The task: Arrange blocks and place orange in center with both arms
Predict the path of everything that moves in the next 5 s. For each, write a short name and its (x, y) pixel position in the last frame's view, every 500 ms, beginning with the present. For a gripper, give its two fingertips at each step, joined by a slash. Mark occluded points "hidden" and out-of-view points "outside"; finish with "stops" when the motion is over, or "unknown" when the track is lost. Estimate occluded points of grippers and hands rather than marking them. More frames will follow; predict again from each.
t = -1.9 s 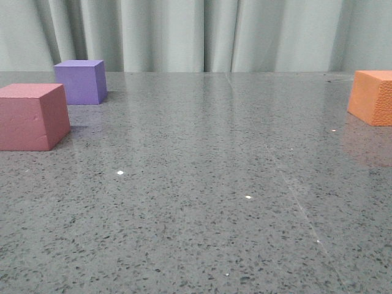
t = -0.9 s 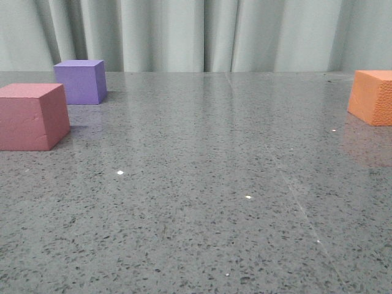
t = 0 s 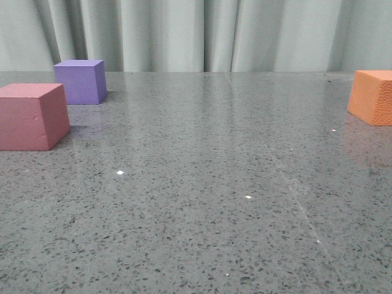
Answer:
orange foam block: (382, 97) (382, 97) (382, 97) (382, 97) (382, 97) (382, 97) (382, 97) (380, 90) (377, 82) (315, 83) (239, 86)
robot's right gripper: outside outside outside (366, 22)/outside (368, 32)/outside (377, 34)/outside (365, 75)/outside (368, 88)/outside (369, 83)/outside (288, 31)/(323, 37) (198, 48)/(232, 54)

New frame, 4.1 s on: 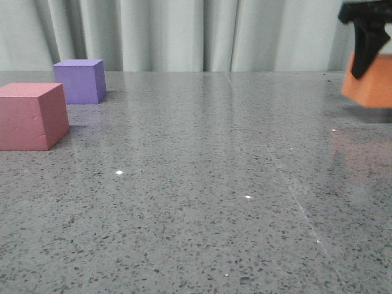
orange foam block: (377, 80) (300, 83) (224, 86) (179, 88) (176, 95) stops
robot's right gripper: (363, 71)/outside (267, 32)/(302, 39) (187, 56)/(222, 61) (164, 77)/(198, 81) (160, 76)/(203, 82) outside outside outside outside outside outside

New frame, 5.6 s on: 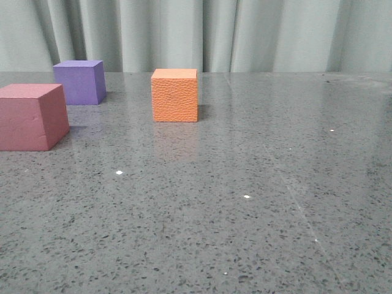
robot's left gripper: outside outside outside outside outside outside outside outside outside outside (149, 24)/(198, 17)

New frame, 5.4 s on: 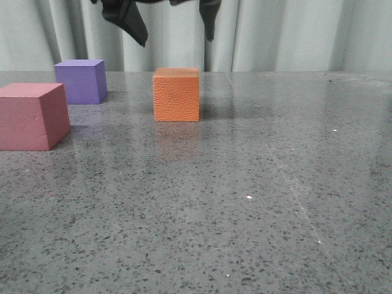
orange foam block: (176, 95) (176, 95) (177, 92) (152, 78) (85, 54) (34, 37) (45, 52) (56, 79) (58, 85) (60, 92) (61, 96)
robot's left gripper: (155, 36)/(203, 30) (158, 80)/(204, 78) (168, 88)/(198, 86) (164, 42)/(194, 39) outside (28, 27)/(61, 25) (34, 41)/(66, 39) (50, 73)/(80, 71) (55, 87)/(83, 86) (48, 90)/(92, 88) outside

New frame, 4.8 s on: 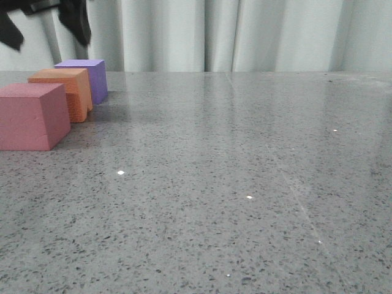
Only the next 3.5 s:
robot's left gripper: (33, 46)/(81, 41) outside outside outside outside outside outside outside

